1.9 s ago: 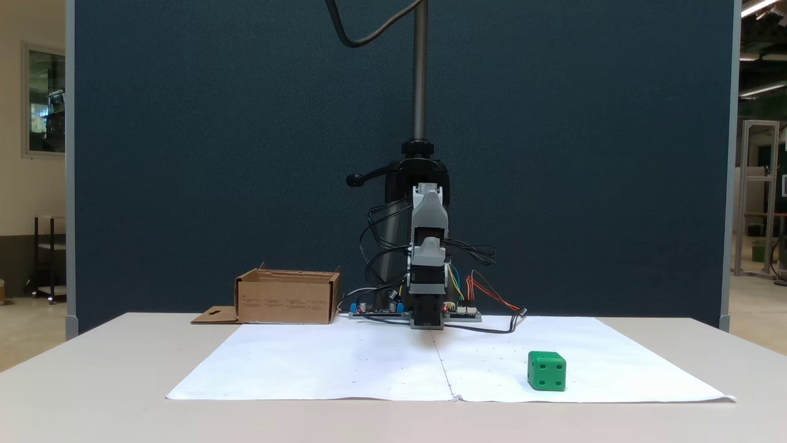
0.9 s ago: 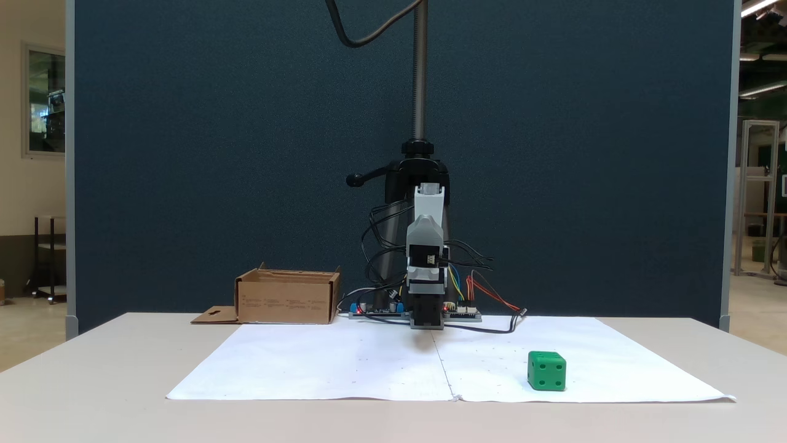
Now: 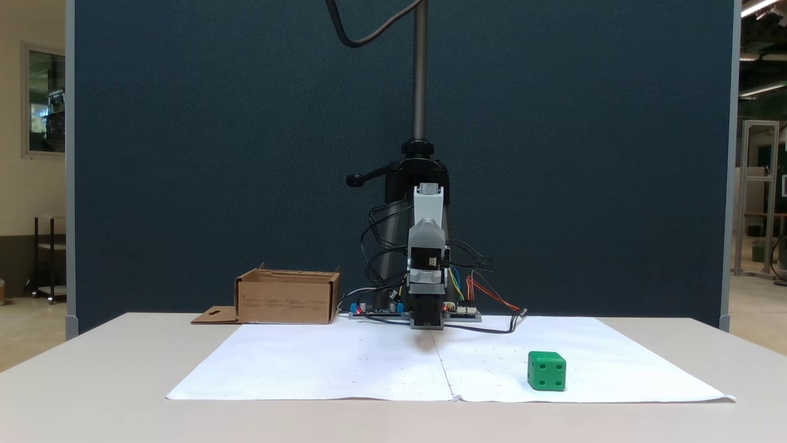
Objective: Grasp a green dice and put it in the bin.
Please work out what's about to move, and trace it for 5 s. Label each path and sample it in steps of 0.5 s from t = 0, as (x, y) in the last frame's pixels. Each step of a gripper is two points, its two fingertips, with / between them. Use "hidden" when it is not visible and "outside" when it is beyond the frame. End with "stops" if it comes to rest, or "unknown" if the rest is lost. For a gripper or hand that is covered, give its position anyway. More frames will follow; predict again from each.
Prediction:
grey robot gripper: (428, 219)/(428, 225) (423, 262)/(424, 260) (425, 221)/(425, 221) (431, 238)/(430, 237) (437, 241)/(436, 239) (453, 239)/(451, 242) (484, 248)/(479, 257) (522, 273)/(511, 274) (536, 282)/(532, 280) (543, 302)/(540, 301) (546, 315)/(540, 317)

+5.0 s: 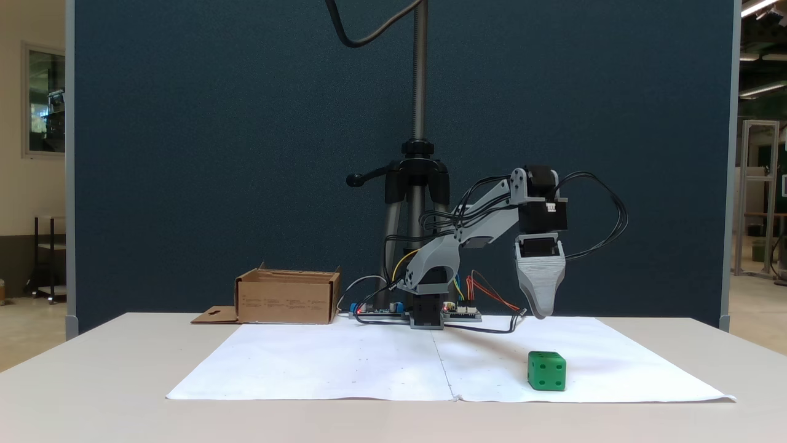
green dice: (547, 372) (547, 372) (547, 372) (547, 372) (547, 371) (544, 369) (537, 366) (514, 351) (473, 296) (420, 266) (325, 242)
grey robot gripper: (546, 315)/(540, 317) (546, 320)/(540, 321) (545, 353)/(539, 348) (547, 373)/(541, 365) (544, 381)/(539, 372) (540, 389)/(537, 376) (536, 383)/(534, 373) (510, 368)/(512, 359) (466, 313)/(473, 307) (404, 281)/(424, 277) (303, 251)/(334, 255)

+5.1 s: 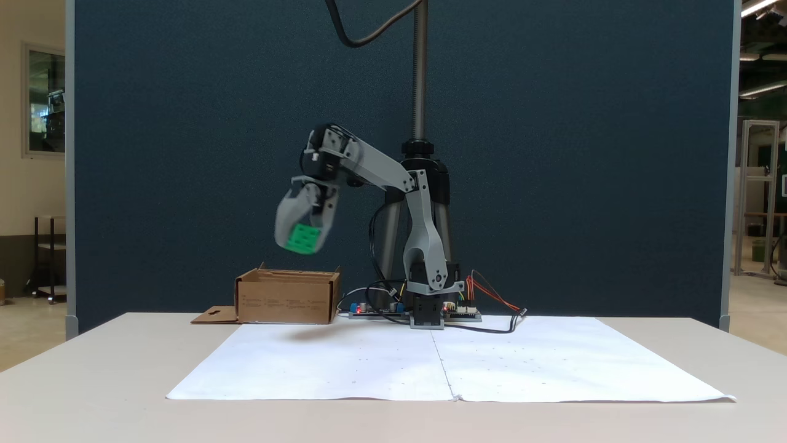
green dice: (304, 237) (290, 233) (287, 261) (288, 273) hidden hidden hidden hidden hidden hidden hidden
grey robot gripper: (282, 245)/(315, 251) (272, 237)/(303, 244) (268, 266)/(300, 268) (269, 276)/(304, 278) (262, 266)/(305, 274) (265, 232)/(307, 246) (325, 225)/(355, 241) (363, 240)/(381, 266) (433, 204)/(428, 225) (432, 235)/(429, 257) (432, 333)/(429, 329)

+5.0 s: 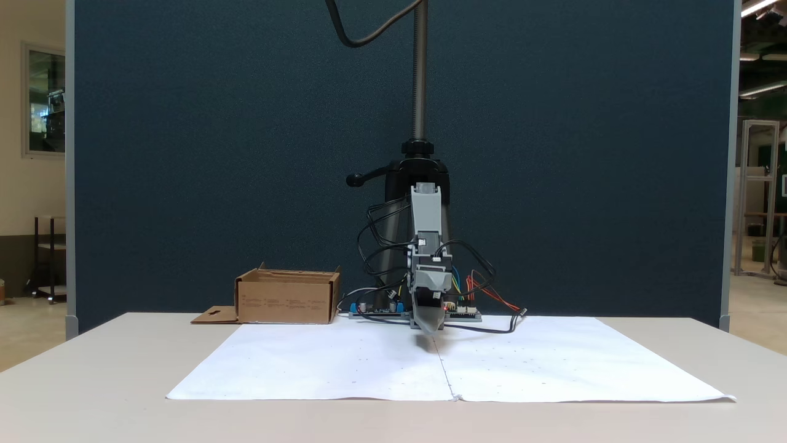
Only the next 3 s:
grey robot gripper: (432, 333)/(429, 329) (436, 287)/(433, 286) (440, 240)/(436, 243) (443, 203)/(439, 209) stops

